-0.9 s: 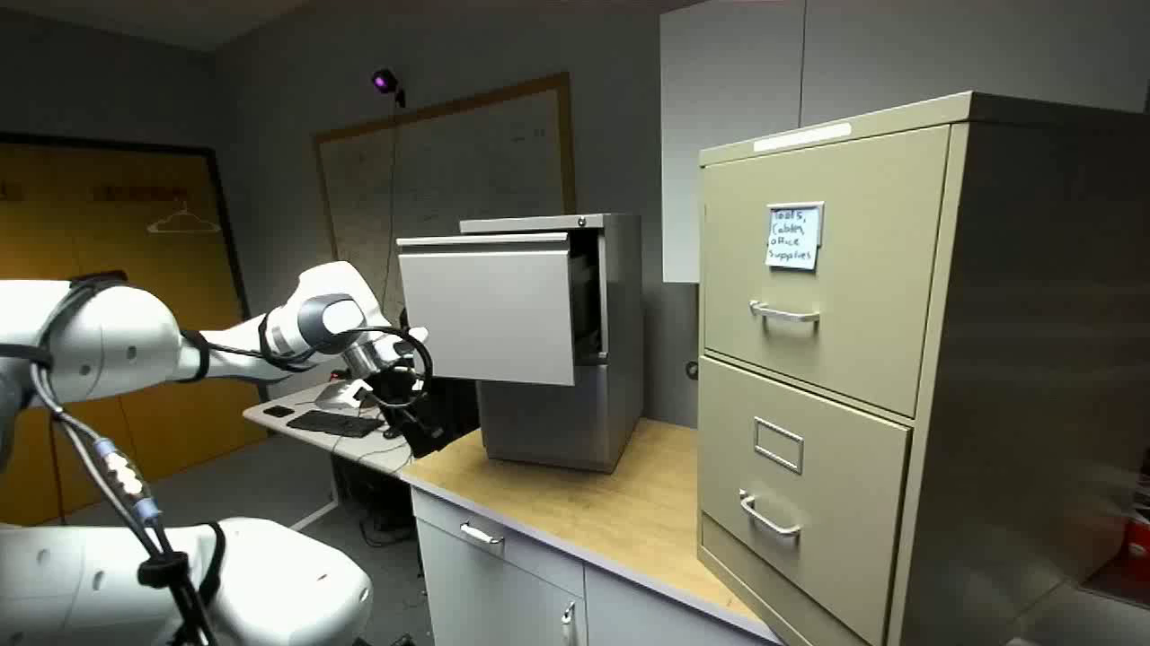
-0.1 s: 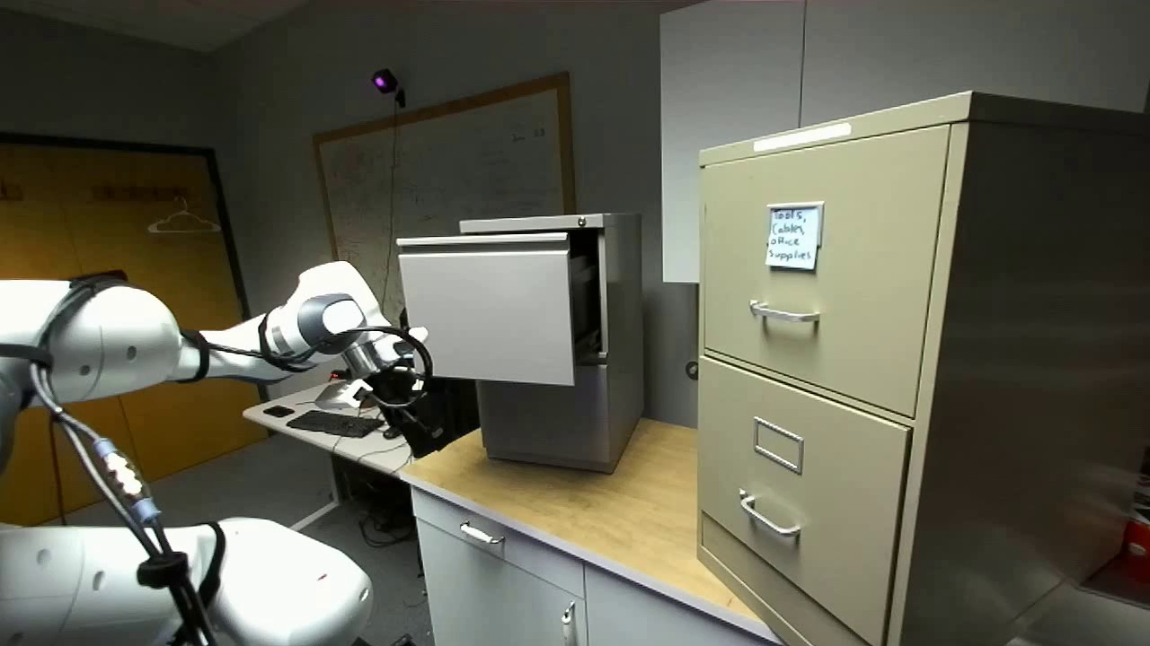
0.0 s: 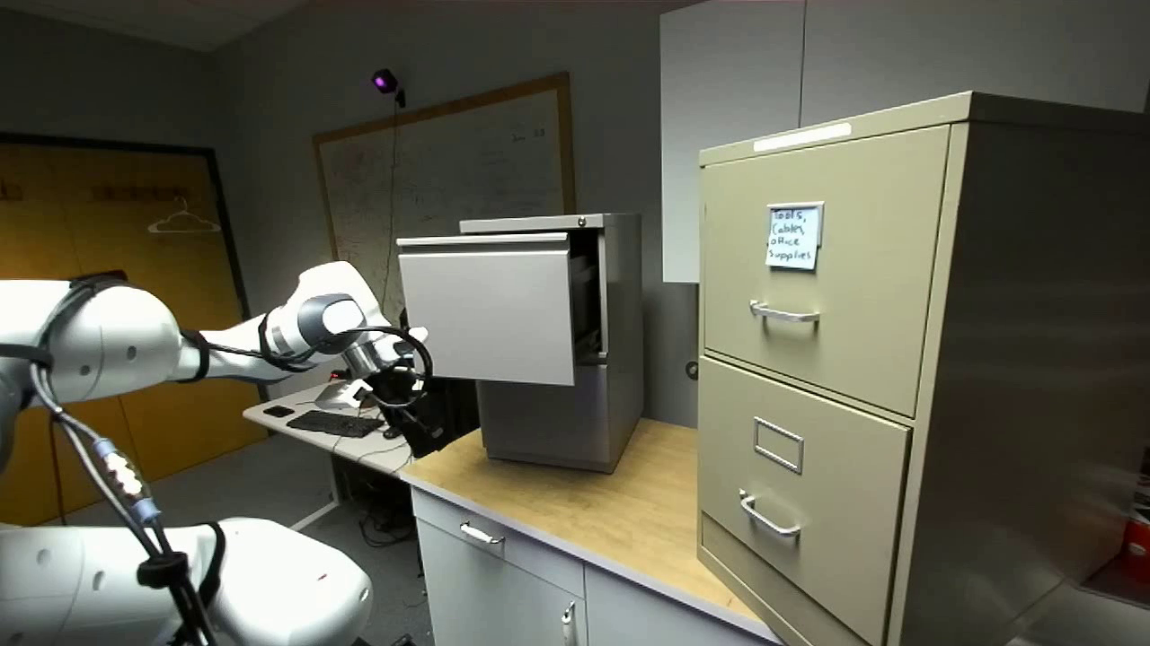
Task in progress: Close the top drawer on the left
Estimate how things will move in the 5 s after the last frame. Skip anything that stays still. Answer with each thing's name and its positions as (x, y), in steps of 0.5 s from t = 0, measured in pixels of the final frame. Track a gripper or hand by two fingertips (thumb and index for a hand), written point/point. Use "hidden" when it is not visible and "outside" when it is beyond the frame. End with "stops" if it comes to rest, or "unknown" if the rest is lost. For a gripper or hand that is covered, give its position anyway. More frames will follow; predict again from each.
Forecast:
gray cabinet drawer: (496, 309) (496, 309) (496, 309) (496, 309) (496, 309) (496, 309) (496, 309) (498, 308) (505, 305) (515, 300) (524, 296)
gripper: (441, 443)/(417, 441) (441, 443)/(417, 441) (441, 443)/(417, 442) (444, 435)/(419, 432) (444, 393)/(420, 392) (444, 347)/(434, 346) (444, 314)/(444, 314) (442, 297)/(441, 297) (426, 284)/(425, 284) (432, 259)/(432, 259) (459, 244)/(459, 244)

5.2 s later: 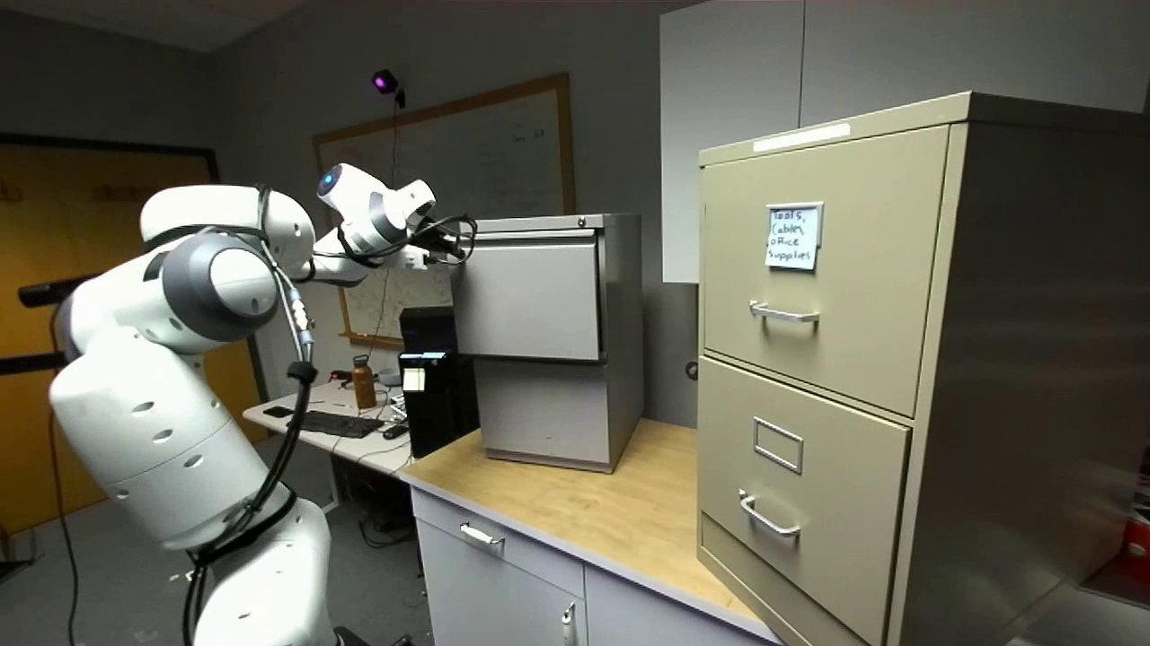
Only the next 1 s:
human hand: outside (11, 554)/(40, 553) (47, 550)/(81, 554)

